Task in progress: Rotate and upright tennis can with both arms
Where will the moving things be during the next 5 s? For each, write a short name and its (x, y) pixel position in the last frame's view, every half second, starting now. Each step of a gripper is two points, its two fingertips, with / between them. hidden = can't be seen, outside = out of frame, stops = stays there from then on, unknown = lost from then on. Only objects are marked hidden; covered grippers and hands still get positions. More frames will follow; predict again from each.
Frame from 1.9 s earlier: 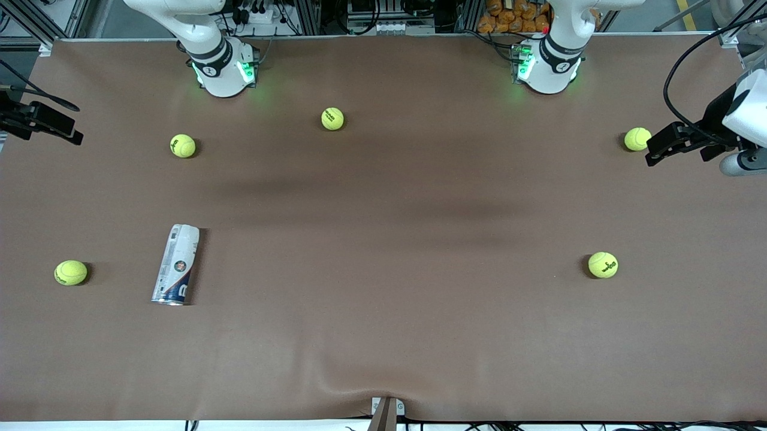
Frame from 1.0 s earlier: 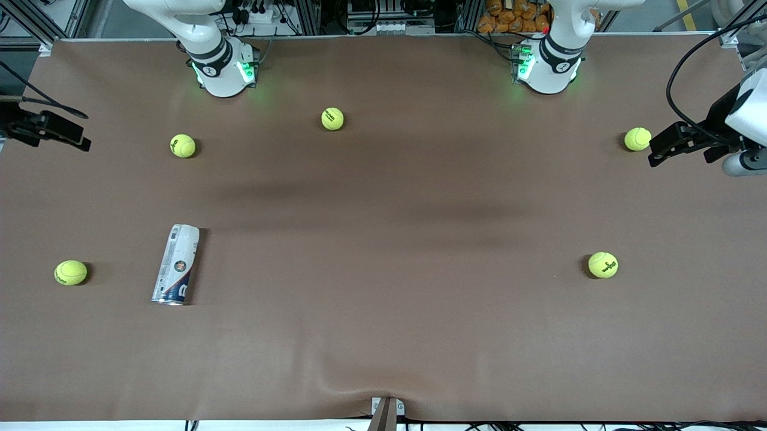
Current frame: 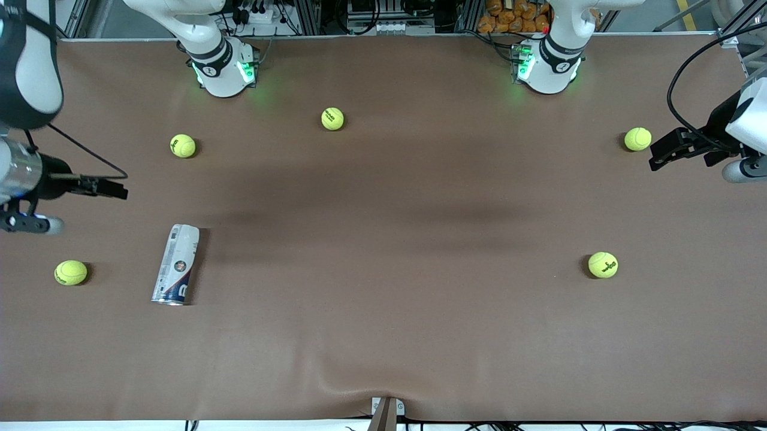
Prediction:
white and blue tennis can: (176, 265) (176, 265) (176, 265) (176, 265) (176, 265) (176, 265) (164, 274) (226, 274) (319, 247) (365, 226) (392, 218)
robot's left gripper: (654, 167)/(704, 162) (654, 165)/(705, 162) (652, 165)/(703, 161) (648, 165)/(699, 162) (648, 165)/(699, 162) (641, 165)/(692, 163) (639, 170)/(689, 168) (639, 174)/(689, 172) stops
robot's right gripper: (84, 191)/(124, 195) (101, 229)/(137, 232) (121, 250)/(155, 253) (147, 260)/(179, 261) (158, 258)/(188, 259) (167, 257)/(189, 258) (157, 268)/(176, 267) (209, 277)/(228, 266) (314, 244)/(324, 226) (368, 225)/(369, 208) (387, 231)/(386, 215)

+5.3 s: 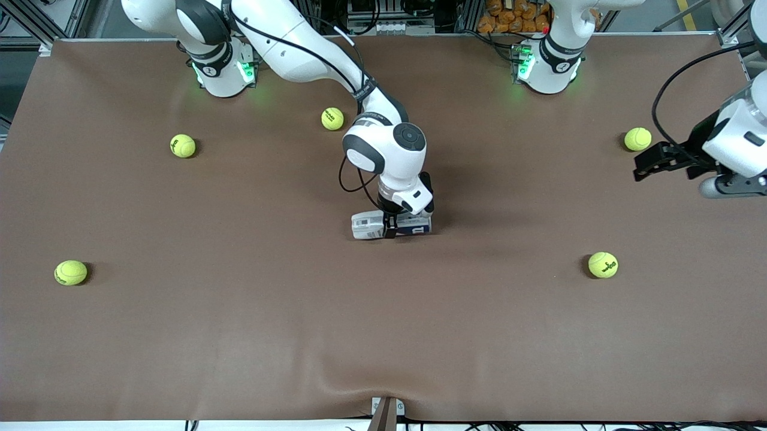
white and blue tennis can: (391, 224) (394, 231) (394, 235) (394, 237) (394, 237) (394, 238) (394, 238) (394, 238) (394, 238) (393, 241) (393, 245)
robot's left gripper: (638, 177)/(686, 175) (586, 188)/(623, 188) (554, 192)/(574, 185) (527, 192)/(538, 186) (493, 215)/(497, 208) (465, 223)/(471, 218) (450, 232)/(453, 228) (434, 238)/(437, 235) (427, 241)/(430, 237) (415, 241)/(416, 241) (417, 250)/(417, 250)
robot's right gripper: (386, 236)/(385, 218) (391, 243)/(389, 216) (385, 222)/(388, 192) (255, 264)/(283, 231) (115, 232)/(161, 210) (38, 161)/(91, 154) (29, 136)/(80, 134) (22, 129)/(71, 130) (20, 129)/(69, 131) (28, 139)/(76, 141) (30, 145)/(79, 146)

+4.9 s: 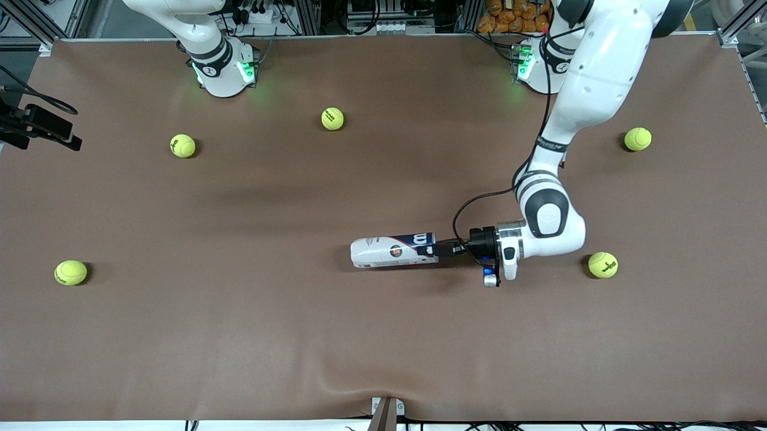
white and blue tennis can: (393, 250) (394, 229) (387, 209) (382, 199) stops
robot's left gripper: (417, 251)/(417, 251) (409, 232)/(409, 232) (386, 211)/(387, 211) (369, 192)/(370, 192) (366, 195)/(375, 193) (366, 194)/(402, 186) (429, 164)/(472, 150) (507, 139)/(552, 123) (578, 139)/(626, 127) (633, 137)/(686, 127) (650, 134)/(703, 124)

